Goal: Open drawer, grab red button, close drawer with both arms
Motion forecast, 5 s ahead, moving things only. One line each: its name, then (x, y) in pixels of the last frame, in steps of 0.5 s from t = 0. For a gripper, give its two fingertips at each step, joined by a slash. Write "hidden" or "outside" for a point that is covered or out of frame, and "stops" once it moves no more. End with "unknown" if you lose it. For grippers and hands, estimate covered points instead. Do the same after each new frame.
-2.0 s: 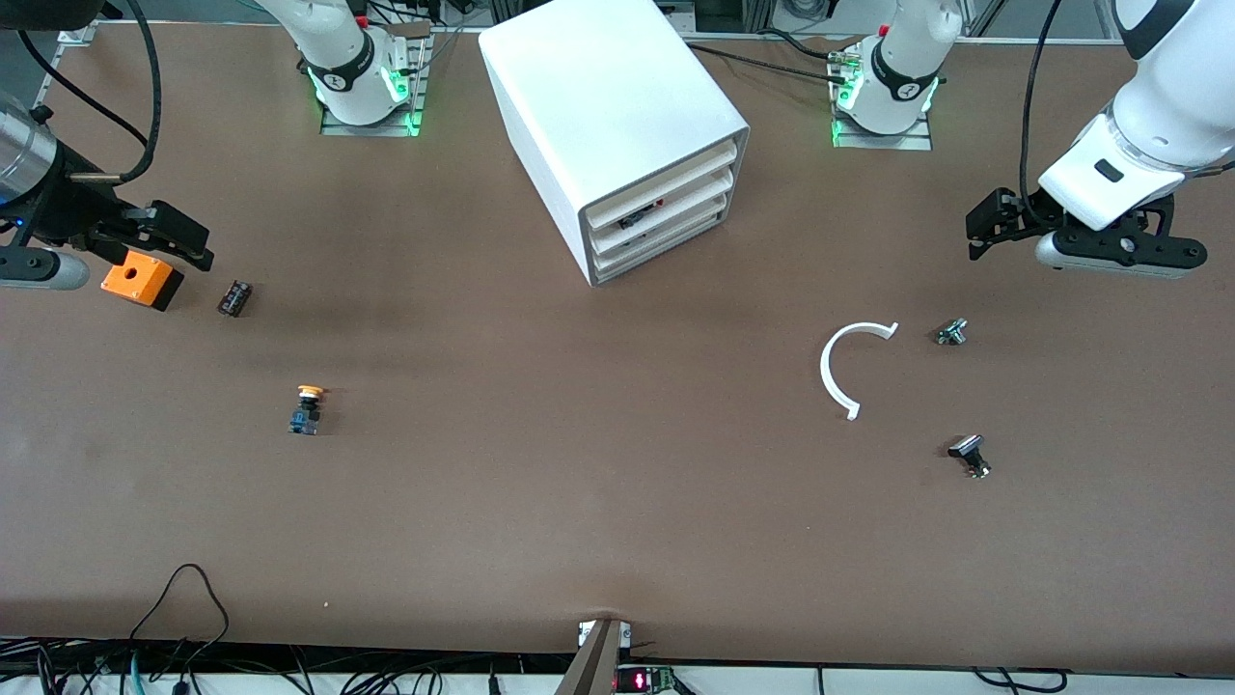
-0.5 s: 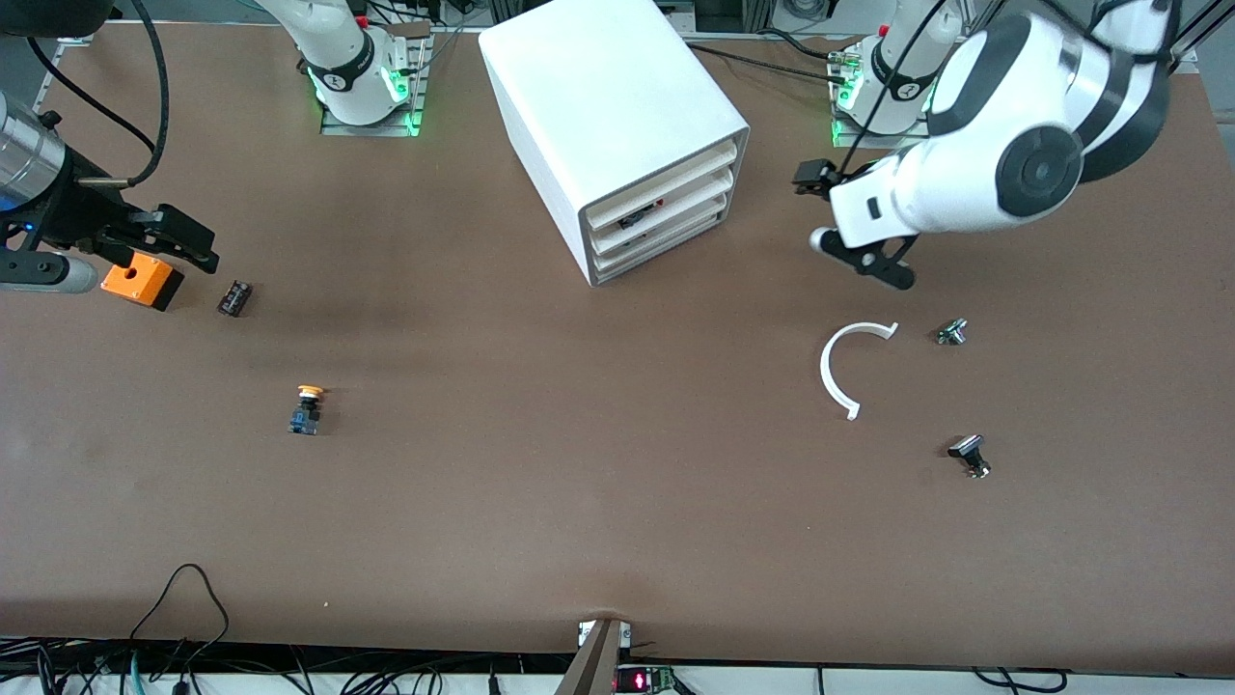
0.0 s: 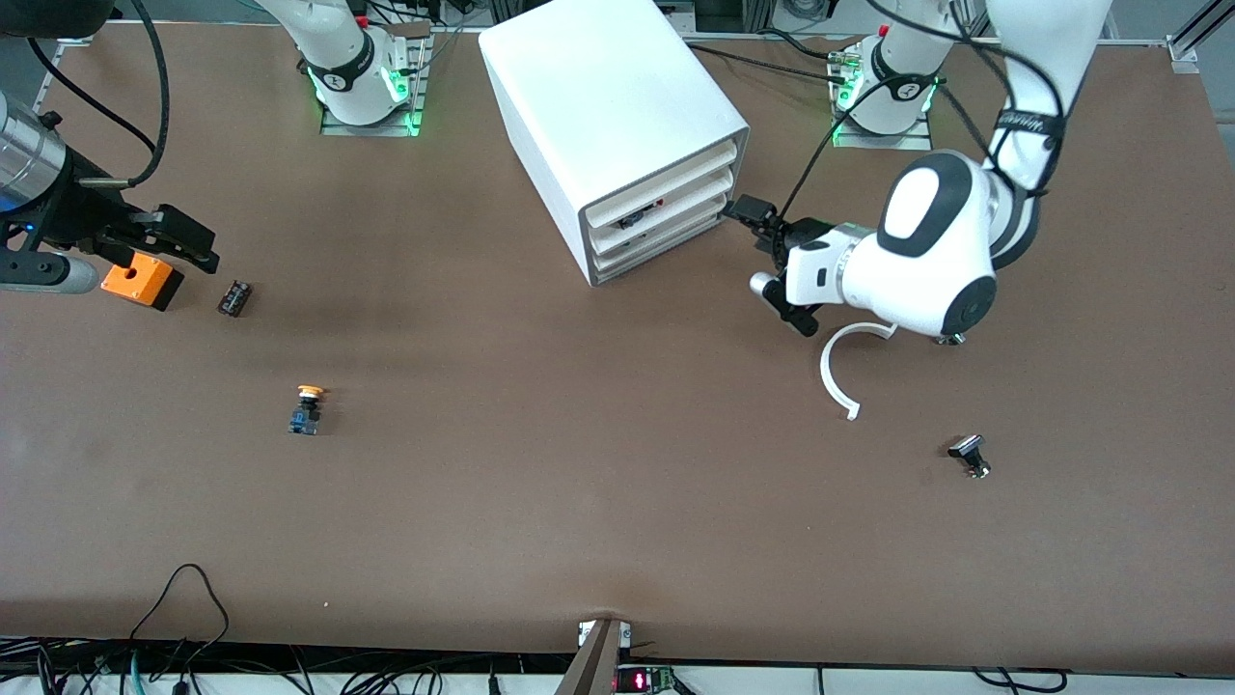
white drawer: (635, 164) (635, 164) (635, 164) (635, 164) (641, 175) (657, 206) (677, 244) stops
red button: hidden hidden hidden hidden hidden (656, 243) (677, 280) stops
robot's left gripper: (725, 208)/(755, 240) (700, 213)/(711, 240) (697, 203)/(702, 226) (689, 194)/(692, 212) (688, 199)/(689, 204) (706, 232)/(707, 237) (732, 276)/(734, 287) (782, 263)/(793, 301) (898, 250)/(936, 297) (970, 282)/(1038, 325) (964, 325)/(1036, 359)
robot's right gripper: (133, 261)/(211, 266) (135, 262)/(212, 267) (170, 299)/(242, 304) (215, 332)/(281, 336) (317, 333)/(383, 329) (424, 322)/(487, 331) (507, 310)/(565, 333) (596, 295)/(647, 324) (631, 276)/(678, 309) (650, 270)/(692, 304) (653, 270)/(691, 302)

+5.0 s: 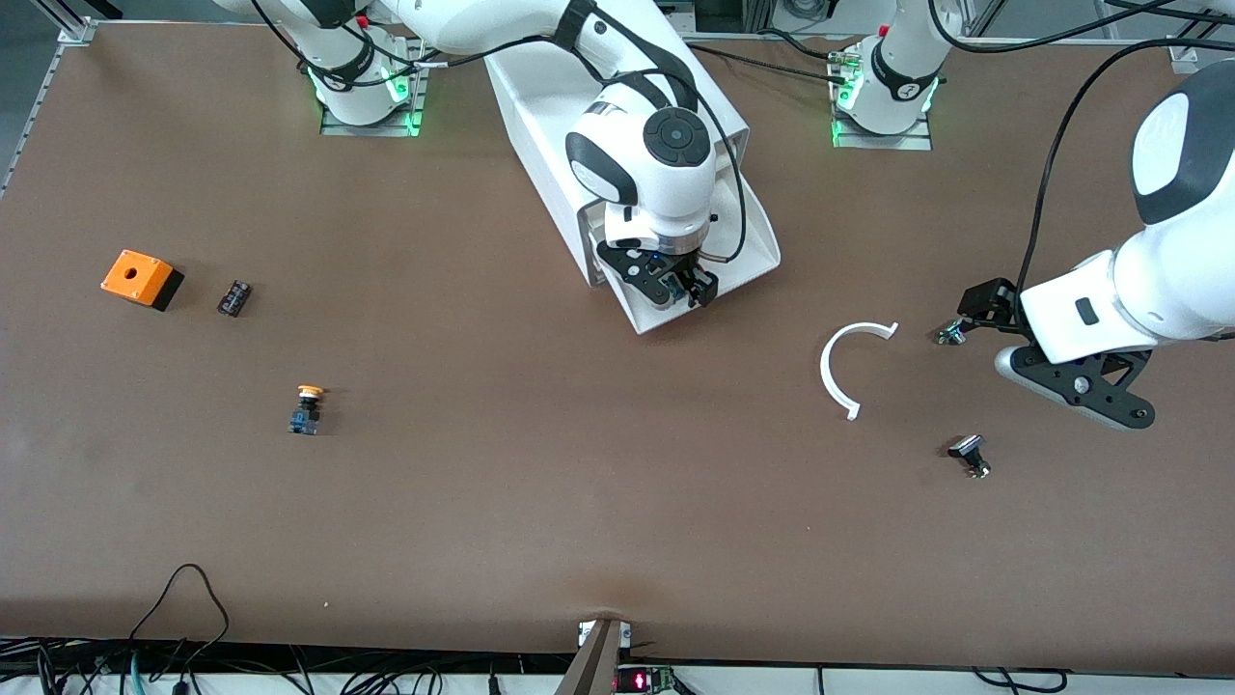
white drawer: (679, 247) (679, 247) (679, 247) (679, 247) (679, 247) (679, 247) (679, 247) (679, 247) (670, 229) (654, 199) (637, 169)
red button: (679, 284) (679, 284) (655, 295) (562, 338) (469, 381) (392, 416) (377, 418) stops
robot's left gripper: (964, 325)/(1036, 359) (961, 341)/(1035, 370) (951, 366)/(1024, 389) (881, 389)/(944, 379) (734, 374)/(788, 357) (687, 329)/(740, 315) (672, 308)/(725, 295) (716, 342)/(770, 328) (672, 294)/(723, 282) (634, 227)/(685, 218) (637, 236)/(689, 226)
robot's right gripper: (653, 270)/(691, 302) (664, 281)/(682, 297) (673, 282)/(694, 296) (584, 345)/(610, 355) (447, 403)/(475, 405) (366, 433)/(391, 430) (355, 430)/(377, 425) (339, 429)/(377, 422) (260, 415)/(319, 407) (188, 358)/(253, 358) (133, 292)/(204, 298)

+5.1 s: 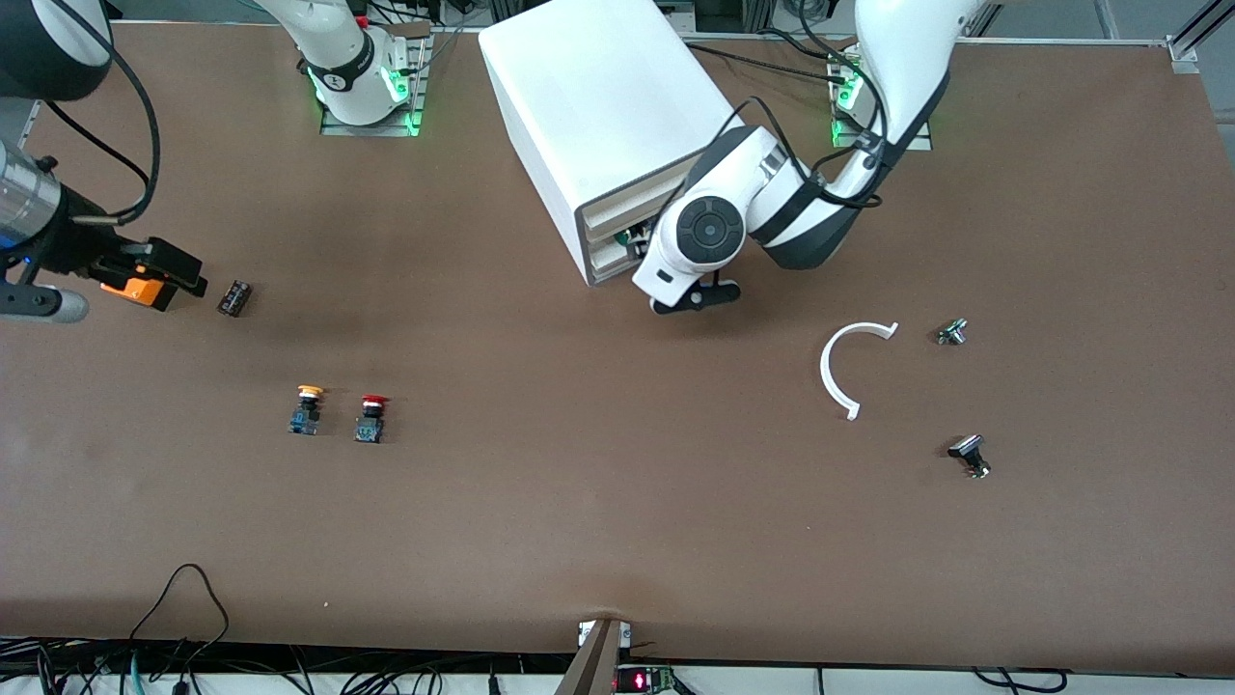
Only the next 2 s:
robot's left gripper: (643, 247)/(695, 237) (706, 318)/(764, 309) (831, 324)/(896, 330) (927, 268)/(1003, 278) (999, 247)/(1077, 254)
robot's right gripper: (128, 284)/(200, 290) (115, 256)/(190, 263) (123, 249)/(198, 256) (114, 247)/(192, 252) (111, 245)/(190, 251)

